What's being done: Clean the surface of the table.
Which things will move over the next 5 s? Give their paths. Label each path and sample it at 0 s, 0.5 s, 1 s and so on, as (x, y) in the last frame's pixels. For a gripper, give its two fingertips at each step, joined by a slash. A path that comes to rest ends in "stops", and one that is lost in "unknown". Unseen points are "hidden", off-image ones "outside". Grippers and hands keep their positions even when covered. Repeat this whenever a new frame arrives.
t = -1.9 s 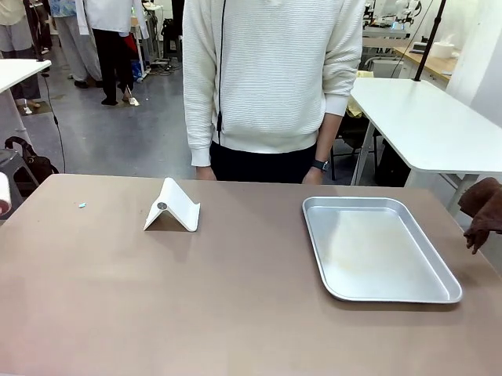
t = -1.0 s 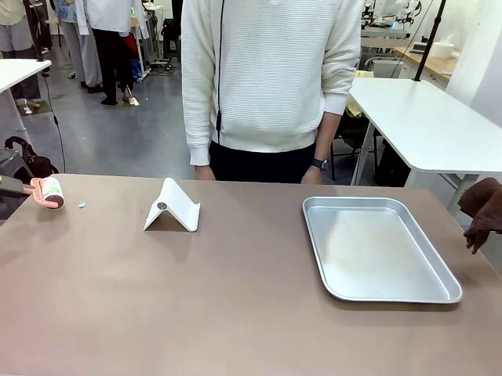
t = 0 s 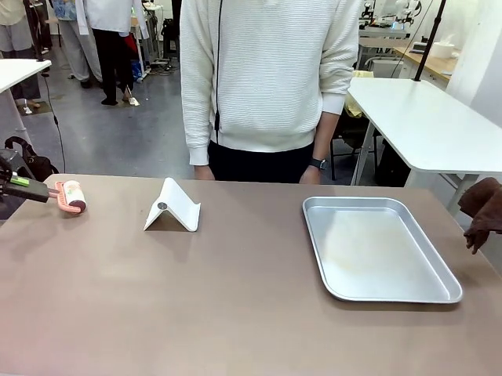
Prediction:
pink lint roller with black handle: (49, 194) (74, 188) (78, 182) (49, 186) (6, 213) (6, 213) (6, 213) (6, 213) (13, 186) (58, 178) (114, 173)
small blue paper scrap: hidden hidden (100, 183) (89, 188) (25, 215) (27, 214) (27, 214) (27, 214) (38, 186) (84, 178) (139, 174)
brown cloth: (484, 211) (484, 211) (484, 211) (484, 211) (484, 211) (484, 211) (484, 211) (484, 211) (471, 207) (413, 204) (345, 201)
robot's left gripper: (28, 185)/(24, 192) (56, 179)/(53, 185) (59, 172)/(56, 179) (21, 173)/(20, 181) outside outside outside outside outside (11, 150)/(11, 161) (104, 146)/(99, 155)
robot's right gripper: (500, 193)/outside (500, 193)/outside (500, 193)/outside (500, 193)/outside (500, 193)/outside (500, 193)/outside (500, 193)/outside (500, 193)/outside (492, 192)/(494, 189) (422, 169)/(422, 166) (344, 164)/(344, 161)

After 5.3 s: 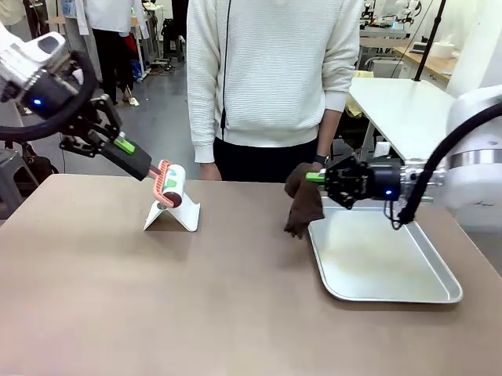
pink lint roller with black handle: (147, 171) (164, 178) (168, 181) (171, 182) (178, 184) (179, 195) stops
small blue paper scrap: (172, 172) (188, 181) (192, 183) (193, 185) (194, 186) (194, 197) (196, 198) (198, 200) stops
brown cloth: (304, 199) (284, 219) (282, 227) (280, 226) (276, 231) (273, 236) (272, 237) stops
robot's left gripper: (132, 152)/(125, 158) (158, 160)/(151, 164) (158, 162)/(151, 166) (160, 163)/(152, 167) (171, 165)/(163, 168) (173, 176)/(166, 178) (176, 175)/(168, 178) (177, 178)/(169, 181) (177, 179)/(169, 182) (178, 179)/(168, 182) (177, 176)/(156, 183)
robot's right gripper: (308, 180)/(308, 177) (280, 204)/(280, 202) (281, 209)/(281, 207) (275, 201)/(275, 199) (276, 210)/(276, 208) (278, 220)/(277, 218) (275, 222)/(274, 220) (275, 221)/(274, 219) (274, 221)/(273, 219) (274, 224)/(271, 219) (276, 229)/(269, 215)

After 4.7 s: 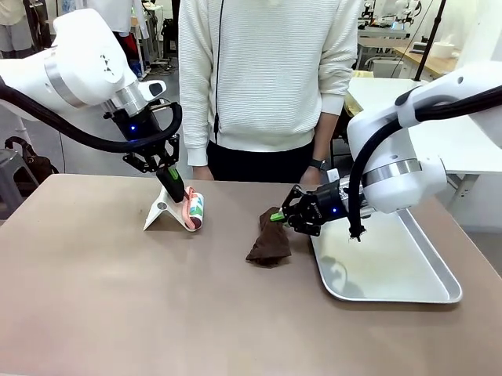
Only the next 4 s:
brown cloth: (270, 239) (272, 242) (275, 244) stops
robot's left gripper: (184, 174)/(156, 183) (179, 174)/(152, 182) (170, 165)/(136, 176) (159, 152)/(124, 168) (120, 147)/(95, 172) (83, 163)/(80, 193) (35, 168)/(45, 201) (36, 164)/(46, 197) (31, 162)/(42, 195)
robot's right gripper: (281, 232)/(269, 209) (284, 235)/(269, 206) (285, 237)/(269, 208) (296, 242)/(273, 217) (328, 225)/(298, 202) (348, 237)/(331, 200) (397, 217)/(404, 175) (432, 226)/(449, 186) (428, 225)/(445, 185)

